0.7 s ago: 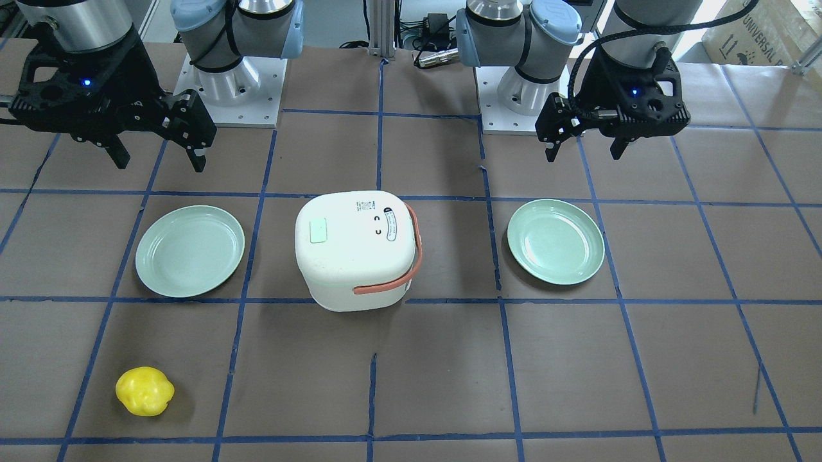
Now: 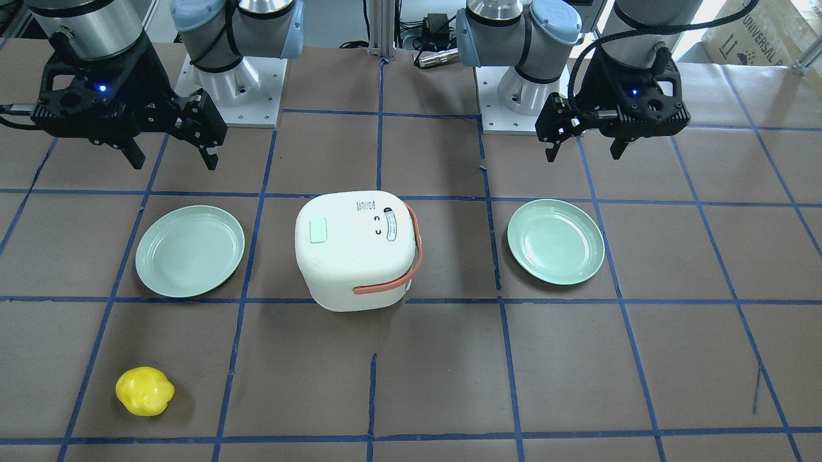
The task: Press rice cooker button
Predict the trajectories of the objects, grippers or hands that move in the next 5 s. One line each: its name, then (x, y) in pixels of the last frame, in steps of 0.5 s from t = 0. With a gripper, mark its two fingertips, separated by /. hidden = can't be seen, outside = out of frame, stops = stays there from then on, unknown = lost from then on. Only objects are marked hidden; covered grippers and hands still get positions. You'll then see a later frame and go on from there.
robot's right gripper: (211, 166)/(143, 166) (209, 168)/(144, 168) (216, 175)/(208, 176) (263, 178)/(263, 178) (302, 200)/(302, 200) (322, 212)/(321, 212) (324, 217)/(323, 217) stops

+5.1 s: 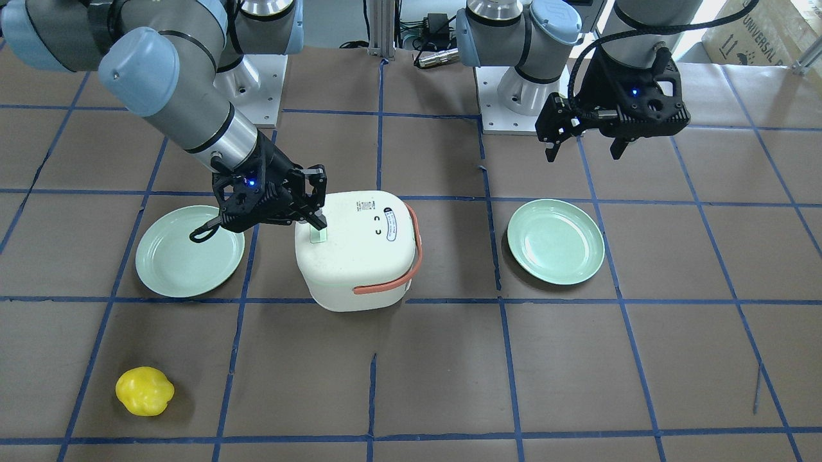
white rice cooker lid: (356, 235) (356, 235) (356, 235) (356, 235) (356, 235) (356, 233) (357, 225) (375, 213) (405, 198) stops
robot's right gripper: (324, 221)/(321, 223) (322, 225)/(318, 227) (322, 225)/(318, 227) (323, 228)/(319, 230) (323, 230)/(319, 232) (325, 232)/(321, 235) (325, 215)/(315, 220) (301, 174)/(246, 194) (247, 164)/(179, 167) (228, 153)/(161, 148) (224, 153)/(158, 147)

